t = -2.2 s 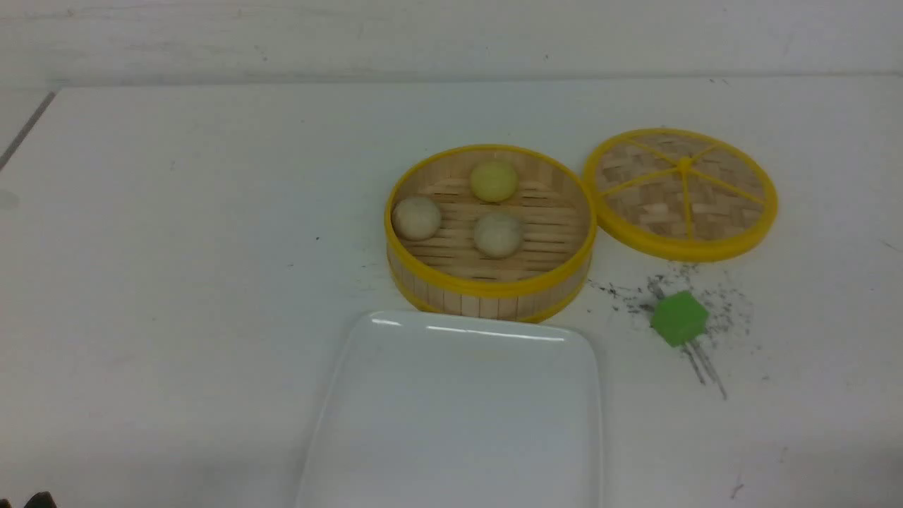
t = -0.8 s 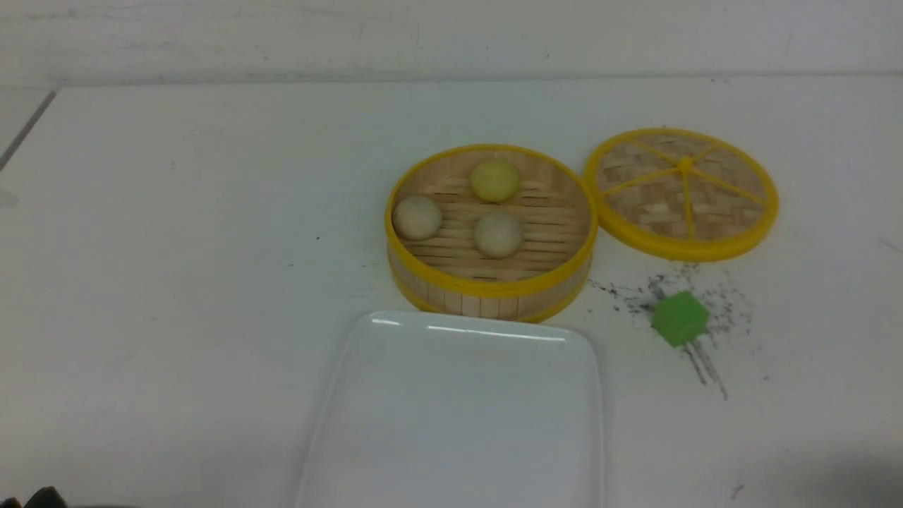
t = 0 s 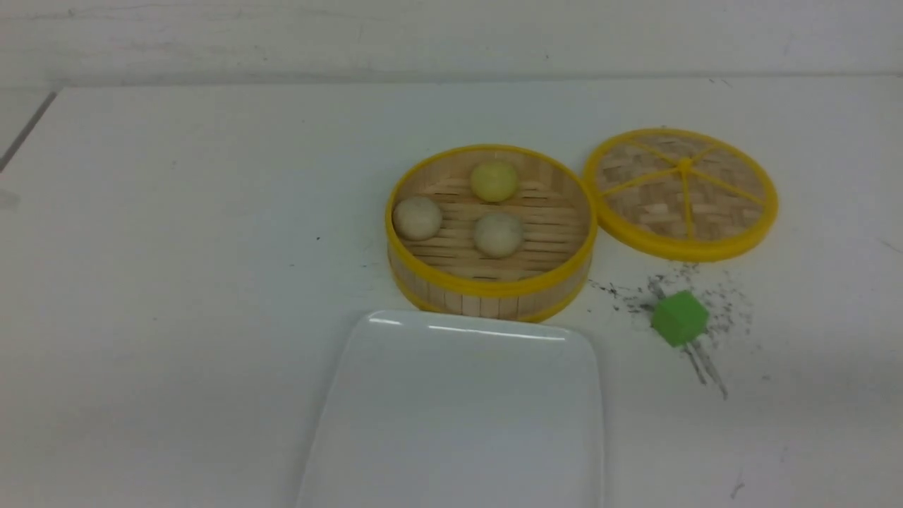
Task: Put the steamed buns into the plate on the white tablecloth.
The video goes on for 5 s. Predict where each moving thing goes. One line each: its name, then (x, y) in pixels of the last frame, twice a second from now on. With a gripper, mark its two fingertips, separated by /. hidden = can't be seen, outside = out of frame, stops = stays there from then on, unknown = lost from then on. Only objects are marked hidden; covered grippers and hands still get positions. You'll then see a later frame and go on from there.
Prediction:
yellow steamed bun: (494, 179) (494, 179) (494, 179) (496, 182) (513, 153) (555, 264) (546, 413) (540, 432) (540, 430) (540, 432) hidden
white steamed bun: (497, 233) (497, 233) (497, 233) (497, 233) (497, 233) (497, 233) (497, 233) (501, 232) (518, 224) (527, 330) (501, 505)
robot's left gripper: outside (97, 445)/(97, 445) (134, 403)/(139, 401) (149, 417)/(159, 413) (148, 411)/(162, 406) (146, 411)/(163, 405) (145, 395)/(163, 388) (144, 388)/(163, 381) (137, 384)/(158, 376) (135, 384)/(158, 376) (155, 379)/(180, 368)
robot's right gripper: outside (844, 378)/(847, 378) (583, 211)/(599, 209) (483, 177)/(512, 173) (518, 169)/(519, 168) (575, 248)/(577, 247) (523, 384)/(557, 366) (474, 208)/(514, 196) (507, 217)/(510, 215) (526, 353)/(530, 351) (487, 502)/(517, 481)

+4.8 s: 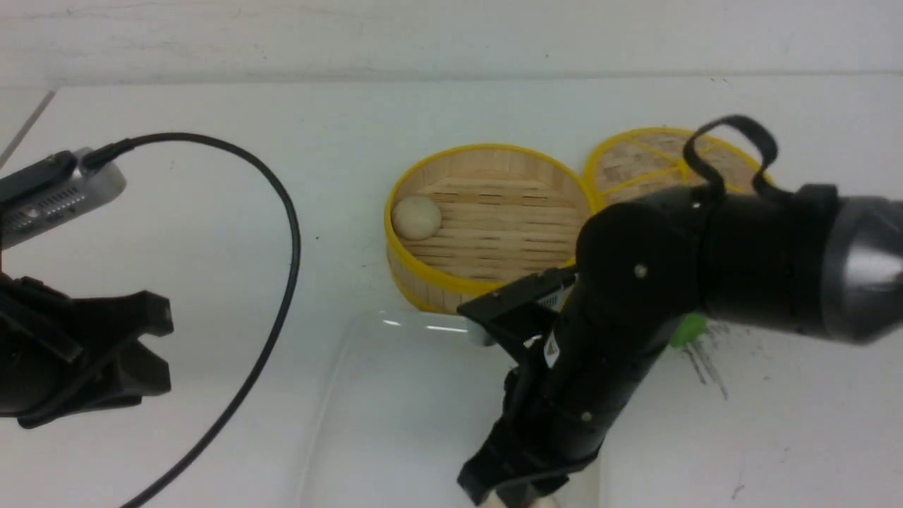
white steamed bun: (508, 505) (490, 505) (494, 505) stops
white steamed bun: (416, 217) (416, 217) (416, 217) (416, 217) (416, 217) (415, 222) (453, 75) (384, 388) (404, 415) (421, 428) (419, 427)
robot's left gripper: (137, 384)/(161, 375) (177, 358)/(205, 344) (267, 262)/(295, 250) (412, 202)/(444, 204) (410, 221)/(448, 230) (426, 227)/(429, 228) (445, 82)/(448, 83) (378, 391)/(384, 392) (378, 395)/(418, 401) (373, 327)/(416, 336) (366, 320)/(366, 320)
robot's right gripper: (508, 494)/(516, 488) (492, 451)/(535, 417) (693, 351)/(693, 351) (822, 479)/(822, 479) (776, 449)/(777, 448) (771, 445)/(773, 443) (768, 443)/(770, 441) (763, 445)/(766, 441) outside outside outside

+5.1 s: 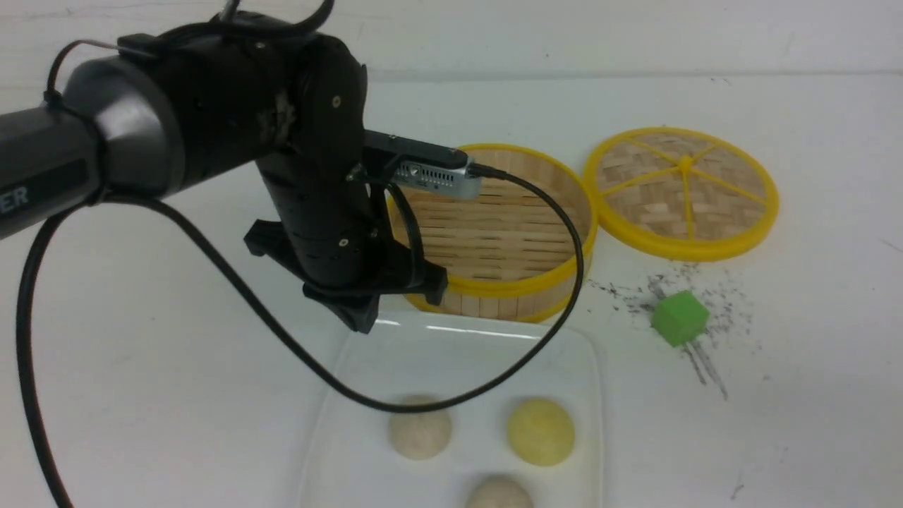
robot's left gripper: (366, 320)/(366, 320) (371, 312)/(371, 312) (376, 303)/(377, 304) (374, 303)/(377, 304) (301, 227)/(306, 228) (125, 247)/(132, 249) (187, 339)/(193, 340) (185, 384)/(193, 385) (68, 431)/(79, 431) outside/(23, 507) outside

